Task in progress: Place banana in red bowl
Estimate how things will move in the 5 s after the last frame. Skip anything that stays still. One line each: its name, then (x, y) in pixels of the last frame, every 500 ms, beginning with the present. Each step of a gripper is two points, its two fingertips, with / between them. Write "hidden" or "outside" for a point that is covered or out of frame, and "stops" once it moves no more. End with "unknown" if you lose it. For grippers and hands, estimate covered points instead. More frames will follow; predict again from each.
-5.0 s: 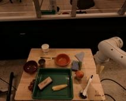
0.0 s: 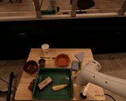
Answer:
robot gripper: (79, 94)/(76, 80) (77, 94)/(74, 80) (75, 94)/(73, 80) (73, 94)/(71, 80) (72, 94)/(70, 81) (70, 94)/(68, 81) (68, 95)/(67, 81) (66, 95)/(64, 82) (64, 95)/(62, 82) (63, 93)/(62, 84) (62, 90)/(61, 86)

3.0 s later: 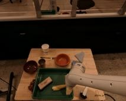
yellow banana: (59, 87) (59, 87) (59, 87) (60, 87) (60, 87) (60, 85) (61, 82) (61, 80) (61, 77) (62, 75) (62, 72)
robot gripper: (68, 95)/(67, 81) (66, 95)/(64, 82) (64, 95)/(62, 82) (63, 93)/(62, 84) (62, 90)/(61, 86) (62, 87)/(62, 83) (63, 85)/(62, 81) (63, 82)/(62, 78) (64, 80)/(63, 76) (64, 77)/(63, 73) (64, 74)/(63, 70)

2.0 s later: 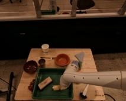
yellow banana: (60, 87) (60, 85) (61, 82) (61, 80) (61, 77) (62, 75) (62, 72) (63, 70) (63, 67) (64, 65) (64, 62)
robot gripper: (62, 90)/(61, 86) (62, 87)/(62, 83) (63, 85)/(62, 81) (63, 82)/(62, 78) (64, 80)/(63, 76) (64, 77)/(63, 73) (64, 74)/(63, 70) (65, 72)/(64, 68) (65, 69)/(64, 65) (66, 67)/(64, 63) (66, 64)/(65, 60)

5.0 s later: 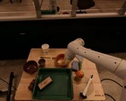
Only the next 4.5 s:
yellow banana: (64, 62) (64, 62) (64, 61) (64, 61) (64, 61) (64, 61) (64, 60) stops
robot gripper: (66, 64)/(65, 60) (66, 64)/(65, 60) (66, 64)/(65, 60) (66, 63)/(65, 59) (66, 63)/(64, 59) (66, 63)/(64, 59) (66, 62)/(64, 59) stops

